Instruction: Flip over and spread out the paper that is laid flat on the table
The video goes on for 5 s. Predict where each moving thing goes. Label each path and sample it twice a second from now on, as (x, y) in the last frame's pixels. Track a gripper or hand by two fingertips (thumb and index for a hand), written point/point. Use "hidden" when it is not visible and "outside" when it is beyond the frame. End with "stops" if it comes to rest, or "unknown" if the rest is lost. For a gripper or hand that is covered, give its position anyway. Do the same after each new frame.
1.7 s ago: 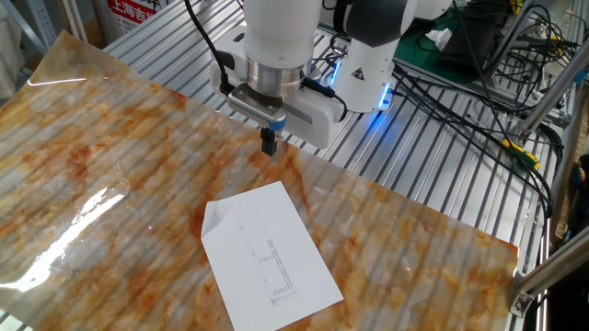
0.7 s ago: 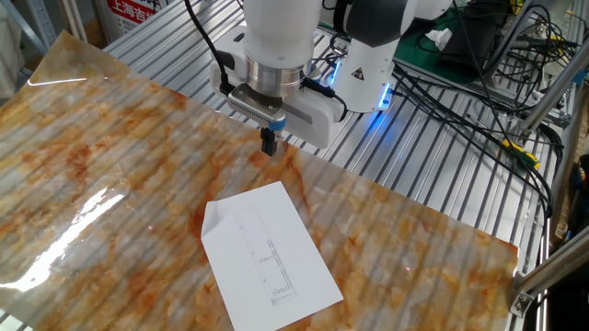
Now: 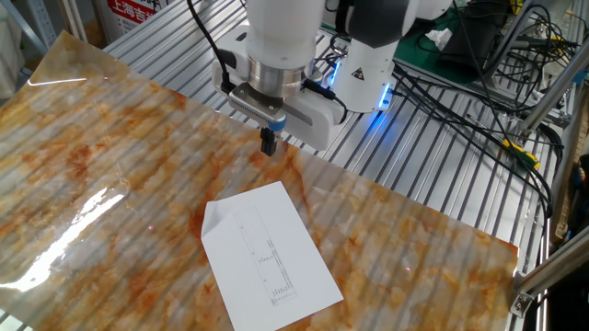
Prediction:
gripper: (268, 152)/(268, 152) (254, 156)/(254, 156) (240, 168)/(240, 168) (227, 176)/(227, 176) (224, 182)/(224, 182) (220, 187)/(220, 187) (222, 185)/(222, 185) (221, 184)/(221, 184) (222, 192)/(222, 192) (220, 196)/(220, 196) (217, 202)/(217, 202)

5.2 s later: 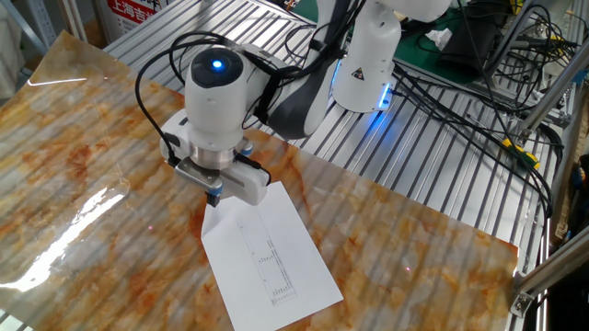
gripper: (213, 204)/(213, 204) (209, 205)/(209, 205) (209, 205)/(209, 205) (209, 205)/(209, 205) (191, 196)/(226, 214) (192, 202)/(226, 219) (193, 205)/(227, 222) stops

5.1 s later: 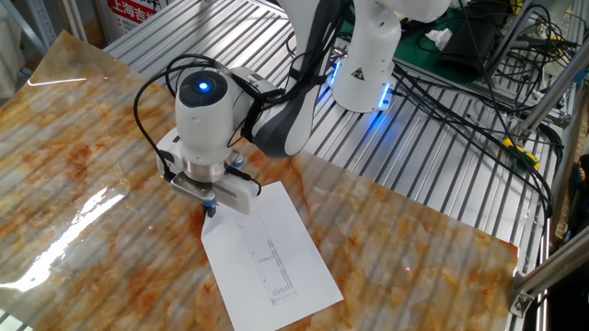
white paper sheet: (266, 257) (261, 257) (254, 254) (246, 249) (236, 242) (225, 234) (215, 226) (206, 219) (194, 208) (186, 199) (182, 194)
gripper: (210, 214)/(210, 214) (209, 204)/(209, 204) (205, 193)/(205, 193) (204, 182)/(204, 182) (206, 173)/(206, 173) (205, 169)/(205, 169) (203, 151)/(203, 151) (198, 140)/(198, 140) (193, 130)/(193, 130) (188, 121)/(188, 121) (187, 121)/(187, 121)

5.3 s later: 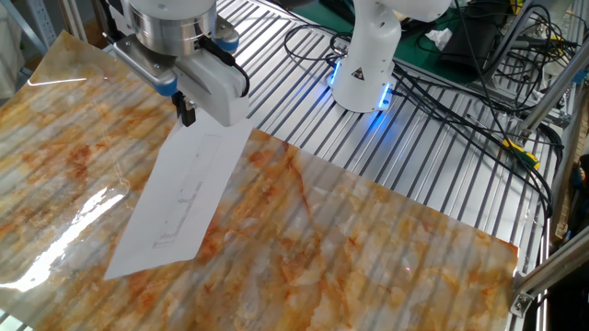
white paper sheet: (180, 191) (180, 192) (183, 191) (181, 192) (170, 188) (163, 185) (190, 192) (182, 200) (215, 199) (217, 219) (220, 237)
human hand: outside outside outside (260, 287)/(237, 274) (255, 272)/(231, 257) (254, 257)/(228, 238) (255, 277)/(232, 263) (233, 268)/(212, 251) (320, 329)/(306, 323) outside outside
gripper: (186, 121)/(186, 121) (186, 121)/(186, 121) (186, 121)/(186, 121) (187, 121)/(187, 121) (187, 121)/(187, 121) (186, 121)/(186, 121) (206, 128)/(206, 128) (215, 134)/(215, 134) (227, 148)/(227, 148) (240, 162)/(240, 162) (256, 181)/(256, 181)

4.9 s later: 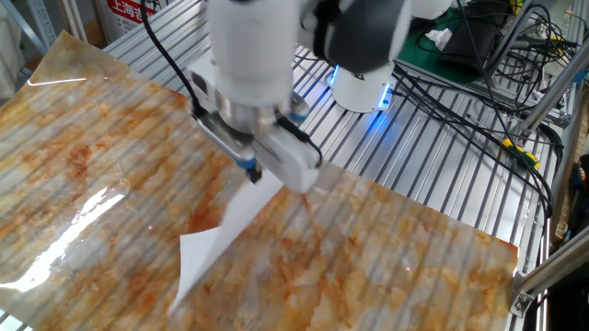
white paper sheet: (219, 235) (223, 245) (228, 255) (232, 265) (236, 273) (236, 273) (238, 273) (245, 273) (252, 273) stops
gripper: (250, 174)/(250, 174) (268, 198)/(268, 198) (277, 216)/(277, 216) (282, 231)/(282, 231) (282, 231)/(282, 231) (282, 231)/(282, 231) (270, 221)/(300, 253) (289, 219)/(318, 252) (293, 218)/(323, 251) (279, 199)/(313, 230) (250, 183)/(287, 211)

